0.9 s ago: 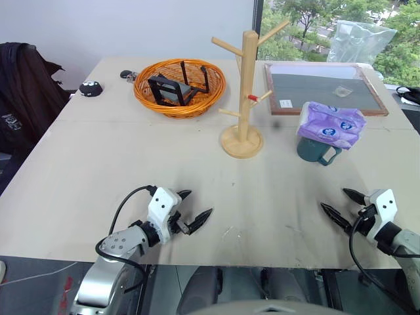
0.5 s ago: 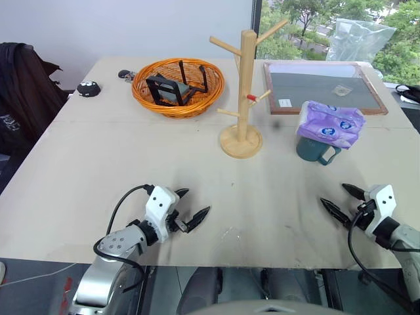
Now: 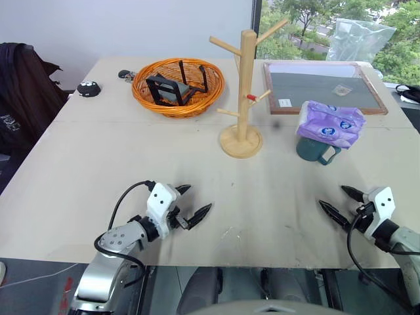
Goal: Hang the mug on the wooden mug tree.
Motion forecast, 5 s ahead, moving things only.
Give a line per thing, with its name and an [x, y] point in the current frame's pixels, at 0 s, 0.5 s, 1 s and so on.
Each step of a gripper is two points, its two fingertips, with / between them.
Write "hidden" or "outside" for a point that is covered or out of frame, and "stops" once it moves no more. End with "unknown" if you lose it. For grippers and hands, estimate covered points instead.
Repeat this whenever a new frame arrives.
purple tissue pack: [331, 124] [331, 124] [331, 124] [338, 126] [372, 133] [406, 140] [402, 179] [401, 183] stops
teal mug with yellow interior: [318, 139] [318, 139] [318, 139] [318, 139] [318, 139] [318, 139] [318, 139] [318, 139] [317, 137] [316, 143] [305, 124]
left gripper: [192, 186]/[212, 203] [214, 165]/[233, 187] [232, 147]/[250, 176] [234, 143]/[251, 173] [250, 147]/[265, 179] [266, 152]/[279, 186] [263, 158]/[274, 192] [256, 153]/[269, 185] [249, 144]/[265, 173] [247, 143]/[264, 171] [235, 140]/[256, 165]
right gripper: [341, 186]/[318, 200] [364, 129]/[337, 155] [334, 111]/[312, 142] [330, 115]/[313, 142] [367, 129]/[353, 146] [404, 142]/[393, 150] [401, 161]/[375, 172] [358, 157]/[331, 160] [338, 148]/[325, 151] [336, 145]/[330, 149] [321, 106]/[318, 112]

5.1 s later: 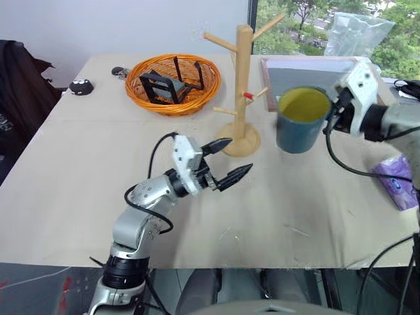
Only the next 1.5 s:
teal mug with yellow interior: [303, 119] [281, 122] [271, 120] [261, 118]
left gripper: [232, 139]/[253, 164] [212, 129]/[236, 153] [203, 131]/[228, 154] [194, 133]/[219, 156]
right gripper: [318, 96]/[314, 103] [301, 88]/[294, 101] [298, 79]/[284, 100] [294, 71]/[274, 98]

